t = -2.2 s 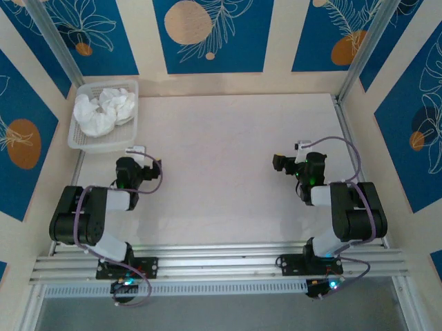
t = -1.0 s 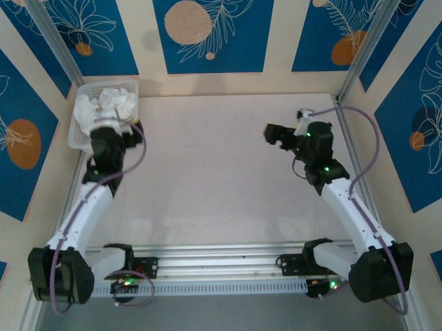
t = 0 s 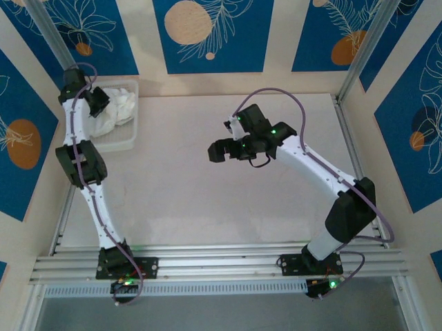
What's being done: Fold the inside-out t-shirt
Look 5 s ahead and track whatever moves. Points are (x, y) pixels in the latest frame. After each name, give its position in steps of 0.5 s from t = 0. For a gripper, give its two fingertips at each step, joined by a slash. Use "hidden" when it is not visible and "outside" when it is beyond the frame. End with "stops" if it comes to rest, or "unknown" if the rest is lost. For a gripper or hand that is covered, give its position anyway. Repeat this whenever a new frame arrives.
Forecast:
white t-shirt: (104, 112) (104, 112) (104, 112) (105, 112) (106, 112) (154, 137) (202, 163) (203, 163) (204, 163) (201, 162) (199, 160)
robot's left gripper: (106, 104)/(106, 104) (105, 28)/(105, 28) (102, 98)/(108, 93) (87, 129)/(98, 111) (98, 111)/(98, 111) (156, 31)/(157, 31) (158, 137)/(176, 134) (166, 181)/(181, 175) (173, 165)/(173, 165) (162, 134)/(162, 134) (153, 141)/(153, 141)
robot's right gripper: (212, 156)/(234, 154) (227, 140)/(248, 144) (230, 141)/(251, 145) (227, 145)/(248, 150) (224, 138)/(244, 144) (239, 131)/(259, 138) (254, 138)/(272, 150) (224, 172)/(242, 178) (237, 161)/(238, 161) (206, 180)/(217, 179) (208, 189)/(209, 189)

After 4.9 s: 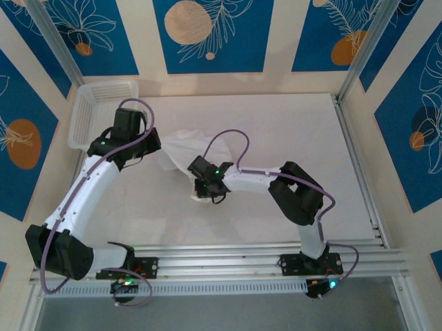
white t-shirt: (198, 161) (203, 155) (207, 149) (213, 164) (213, 163) (213, 163) (211, 160) (202, 159) (200, 158) (211, 137) (218, 137)
robot's left gripper: (156, 141)/(156, 141) (123, 106)/(123, 106) (132, 110)/(132, 110) (139, 140)/(152, 133) (231, 178)/(245, 183) (257, 185)/(269, 194) (247, 167)/(247, 167) (211, 135)/(211, 135) (202, 137)/(202, 137) (180, 112)/(180, 112) (98, 77)/(98, 77)
robot's right gripper: (202, 191)/(207, 191) (272, 128)/(273, 128) (278, 121)/(278, 121) (266, 148)/(272, 151) (282, 151)/(287, 156) (298, 152)/(305, 159) (297, 150)/(305, 158) (255, 163)/(265, 166) (259, 173)/(269, 179) (270, 143)/(271, 143) (312, 115)/(313, 115)

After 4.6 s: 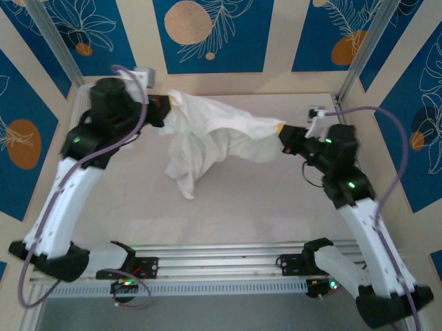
white t-shirt: (213, 132) (220, 138) (224, 157) (224, 170) (224, 171) (224, 171) (224, 171) (224, 171) (223, 169) (222, 166) (222, 163)
robot's left gripper: (169, 99)/(169, 99) (98, 75)/(98, 75) (159, 90)/(159, 90) (154, 91)/(172, 87) (211, 166)/(223, 185) (216, 206)/(218, 236) (217, 207)/(218, 236) (218, 206)/(219, 235) (233, 207)/(237, 233) (230, 196)/(236, 207) (215, 181)/(215, 181)
robot's right gripper: (280, 126)/(281, 126) (318, 105)/(319, 105) (285, 74)/(286, 75) (281, 70)/(293, 81) (265, 173)/(279, 181) (267, 229)/(283, 240) (264, 228)/(277, 236) (269, 227)/(270, 228) (258, 196)/(258, 197) (268, 190)/(268, 190) (264, 190)/(264, 191)

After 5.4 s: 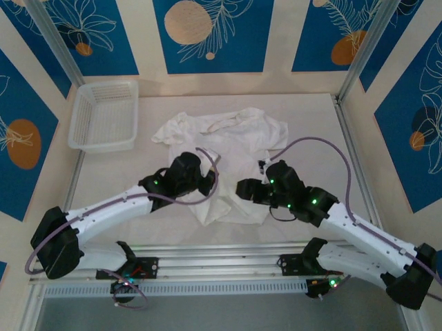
robot's left gripper: (216, 172)/(216, 172) (214, 157)/(214, 157) (221, 151)/(221, 151) (218, 133)/(218, 133) (212, 134)/(212, 134) (214, 165)/(226, 175) (229, 178)/(247, 194) (221, 160)/(225, 162) (216, 133)/(216, 133) (214, 132)/(214, 132) (214, 140)/(214, 140)
robot's right gripper: (237, 187)/(248, 189) (216, 189)/(217, 188) (243, 149)/(243, 148) (203, 166)/(203, 166) (250, 149)/(250, 149) (249, 143)/(250, 143) (244, 143)/(244, 143) (246, 147)/(246, 147) (233, 173)/(233, 172) (202, 201)/(202, 200) (231, 157)/(232, 156)

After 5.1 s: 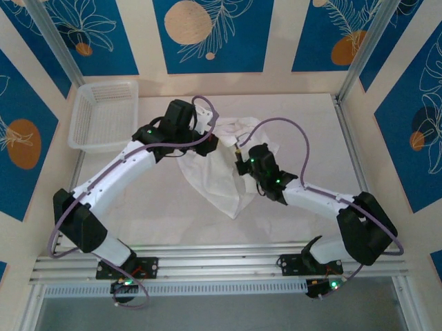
white t-shirt: (218, 159) (221, 157) (224, 157) (226, 155) (227, 151) (227, 151) (231, 155) (239, 154) (240, 159) (229, 165) (220, 161)
robot's left gripper: (217, 142)/(217, 142) (231, 130)/(231, 130) (235, 136)/(235, 136) (237, 118)/(237, 118) (246, 127)/(246, 127) (273, 152)/(273, 152) (281, 164)/(281, 164) (297, 158)/(297, 158) (276, 160)/(276, 160) (269, 87)/(269, 87) (290, 99)/(290, 99)
robot's right gripper: (239, 151)/(239, 150) (229, 171)/(229, 171) (232, 148)/(232, 148) (214, 185)/(214, 185) (217, 174)/(217, 174) (207, 155)/(207, 155) (215, 140)/(215, 140) (216, 143)/(216, 143) (228, 167)/(230, 167) (203, 185)/(204, 185) (185, 182)/(187, 182)

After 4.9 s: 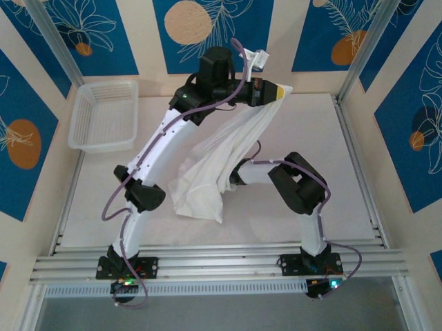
white t-shirt: (218, 161) (230, 162) (232, 167) (232, 172) (238, 171) (247, 157) (251, 160) (277, 146) (269, 154) (261, 166) (256, 176)
robot's left gripper: (284, 93)/(284, 93) (314, 132)/(314, 132) (302, 142)/(302, 142) (216, 106)/(216, 106) (185, 157)/(185, 157) (176, 131)/(195, 129) (231, 158)/(231, 158) (182, 177)/(182, 177) (207, 154)/(220, 157) (238, 157)/(250, 164) (187, 184)/(189, 184)
robot's right gripper: (187, 185)/(189, 185) (190, 163)/(200, 165) (192, 175)/(203, 173) (218, 190)/(219, 190) (233, 149)/(234, 149) (235, 136)/(236, 136) (238, 135)/(238, 135) (275, 117)/(275, 118) (267, 111)/(267, 112) (264, 114)/(265, 115) (277, 111)/(278, 112)

